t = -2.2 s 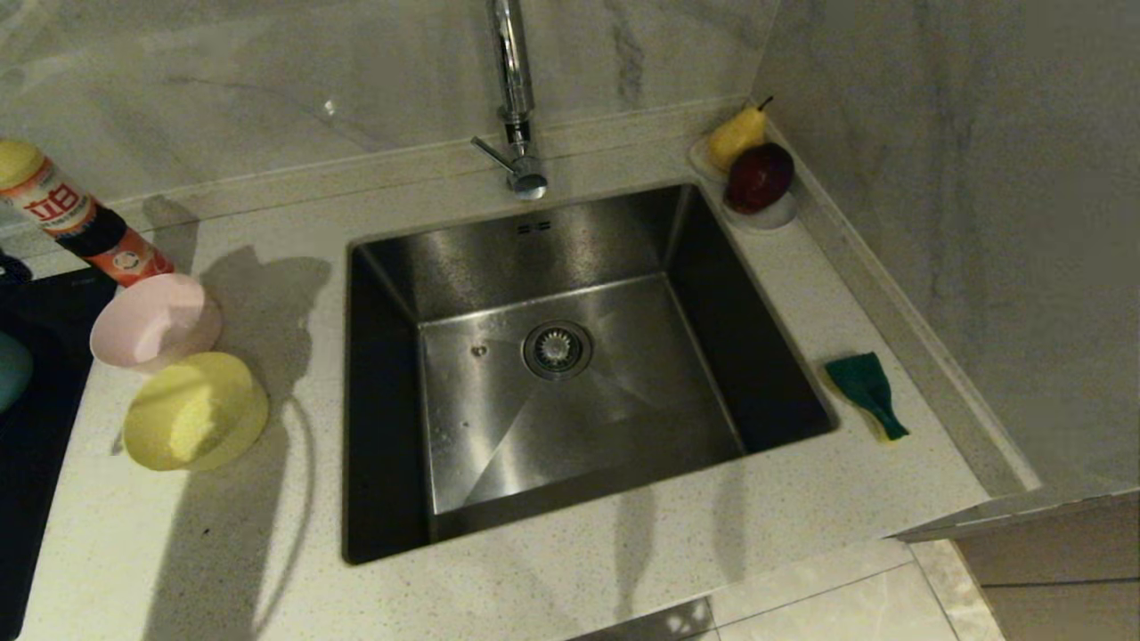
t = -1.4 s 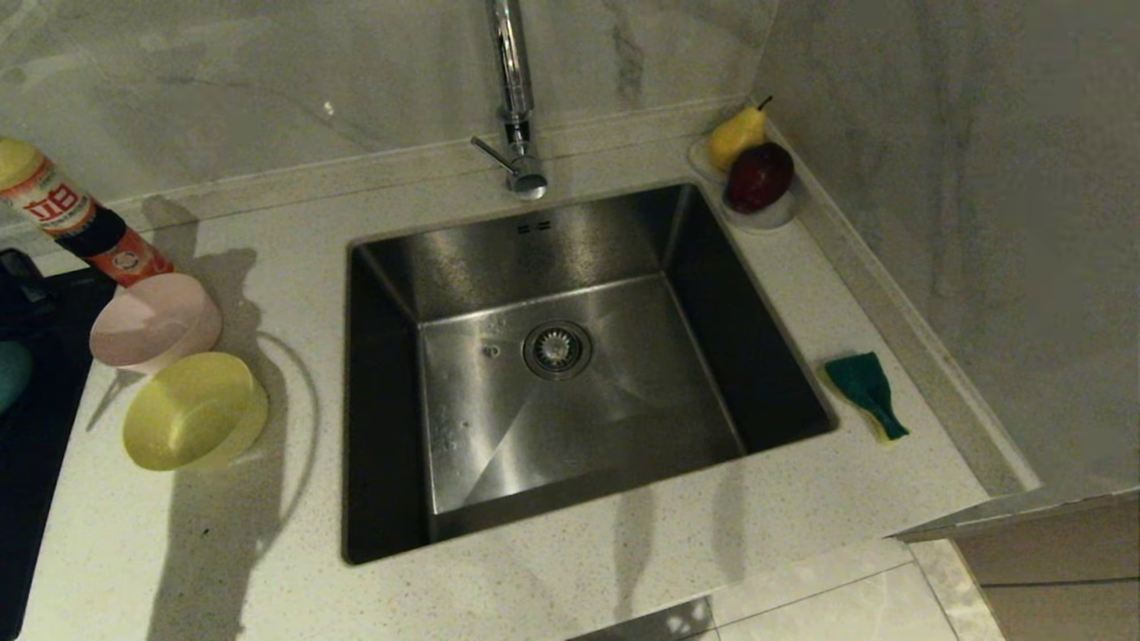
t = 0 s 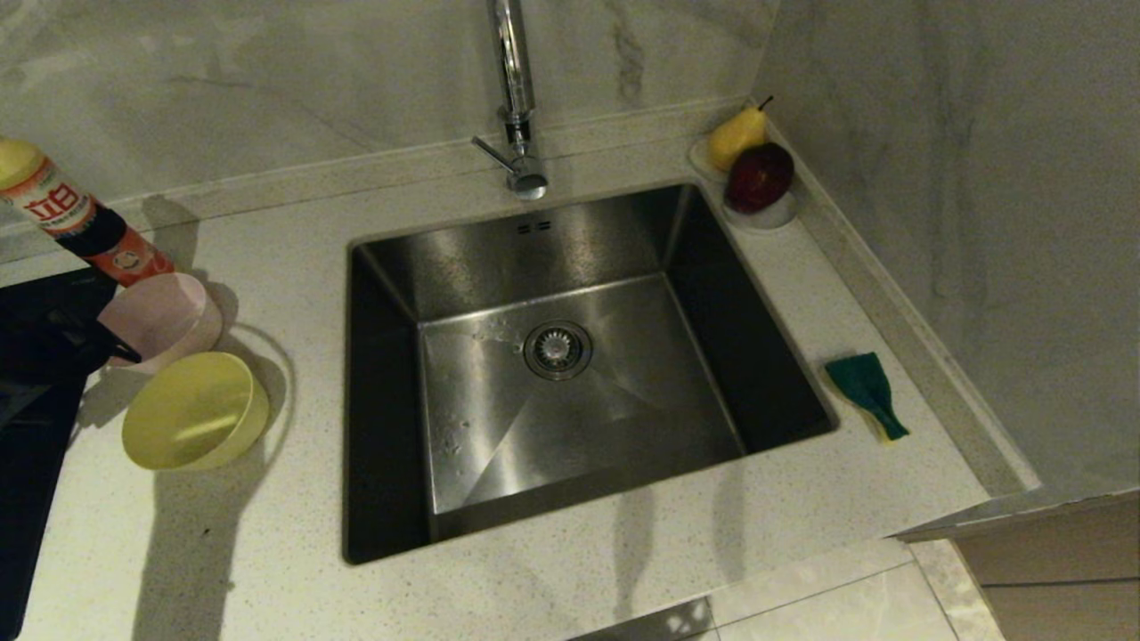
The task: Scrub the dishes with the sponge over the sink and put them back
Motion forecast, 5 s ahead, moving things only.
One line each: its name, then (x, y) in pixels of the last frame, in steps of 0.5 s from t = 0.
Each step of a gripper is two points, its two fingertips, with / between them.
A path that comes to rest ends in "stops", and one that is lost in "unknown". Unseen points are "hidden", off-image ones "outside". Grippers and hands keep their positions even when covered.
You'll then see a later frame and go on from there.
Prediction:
pink bowl: (157, 322) (152, 330) (132, 331) (92, 307) (78, 314) (120, 399) (140, 418) (144, 416) (144, 407) (153, 413) (166, 420)
yellow bowl: (196, 411) (196, 411) (196, 411) (196, 411) (196, 411) (196, 411) (195, 413) (188, 420) (181, 427) stops
robot's left gripper: (23, 411)/(125, 346) (50, 416)/(128, 364) (86, 377)/(87, 376) outside outside (56, 452)/(57, 451) (79, 446)/(80, 445) (88, 448)/(89, 447) (86, 426)/(87, 425) (76, 441)/(102, 422) outside/(70, 342)

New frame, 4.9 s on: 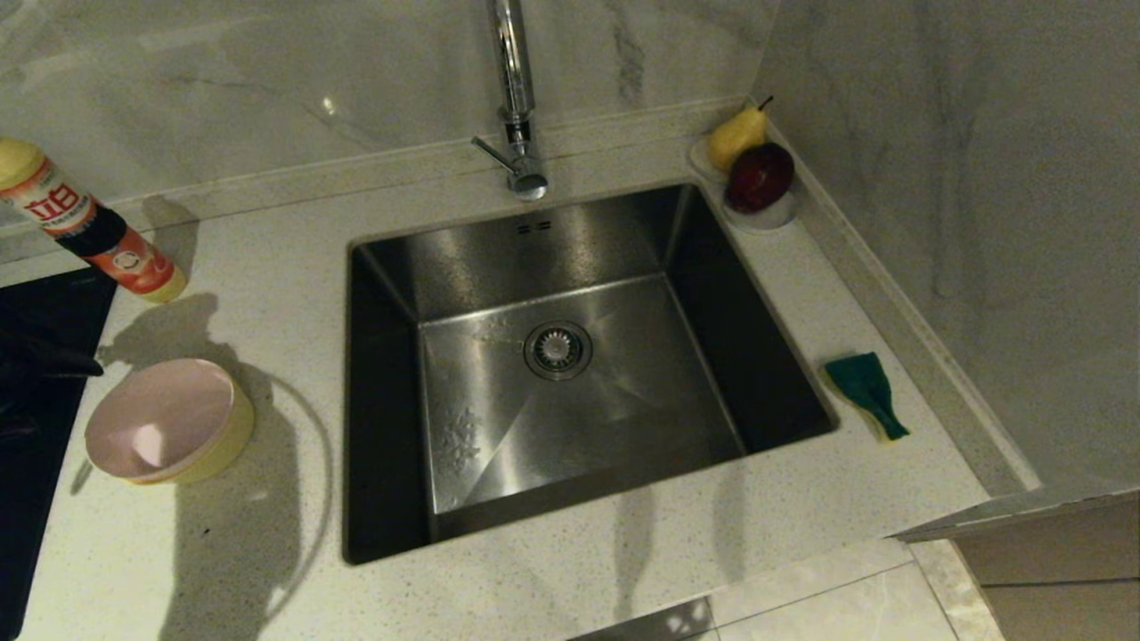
teal bowl: hidden (2, 370) (2, 370) (2, 370) (2, 370) (2, 370) (2, 370) hidden hidden hidden (75, 429)
robot's left gripper: (10, 417)/(85, 358) outside outside outside outside outside outside outside outside outside outside

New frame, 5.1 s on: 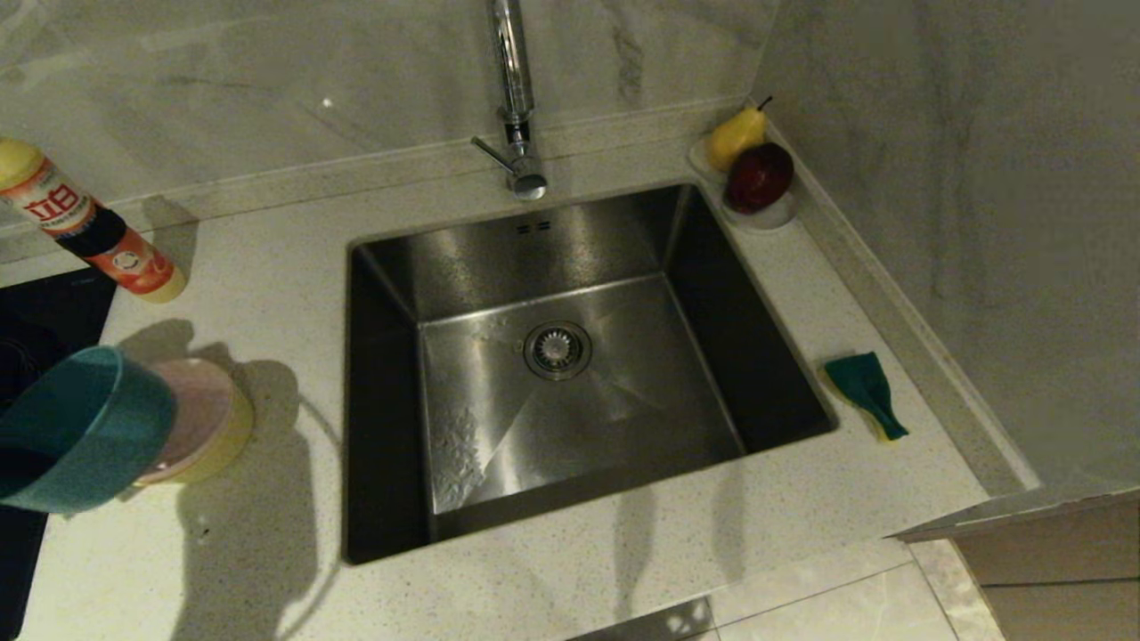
teal bowl: (75, 429) (89, 443) (109, 438) (109, 416) (114, 408) (117, 426) (134, 422) (151, 417) stops
robot's left gripper: (26, 465)/(29, 462) (38, 473)/(41, 471) (60, 462)/(63, 460) (61, 441)/(64, 439) (66, 427)/(69, 425) (71, 445)/(73, 443) (38, 463)/(103, 426) outside/(59, 363) (1, 301)/(2, 301) (43, 279)/(45, 279) outside

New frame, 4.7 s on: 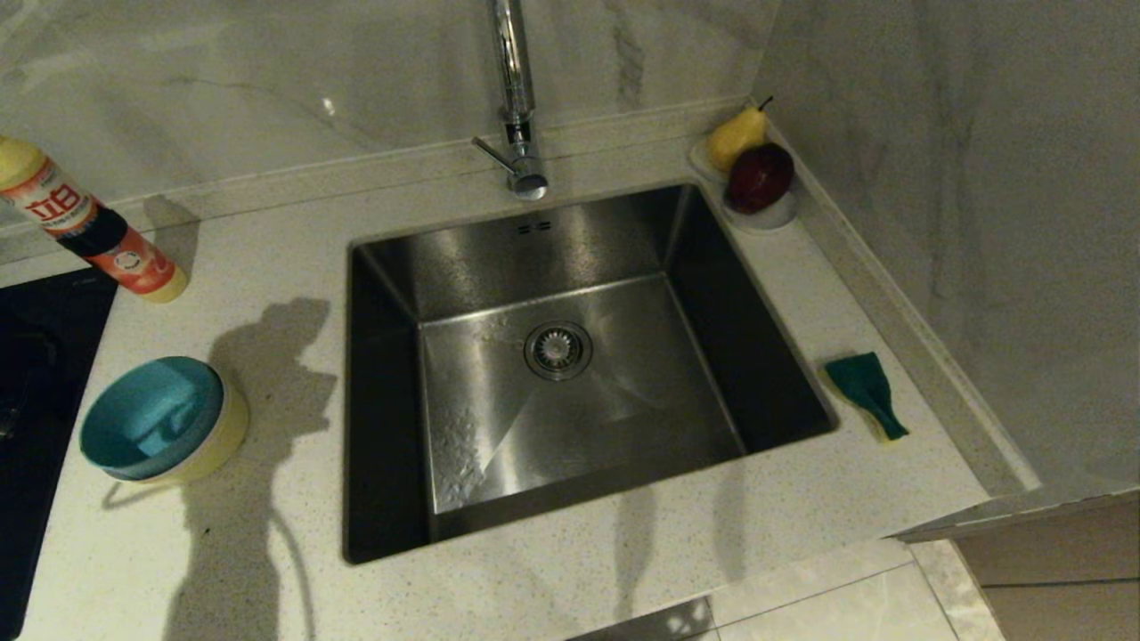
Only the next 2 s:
robot's left gripper: (28, 331)/(30, 331) (4, 636)/(7, 636) outside outside outside

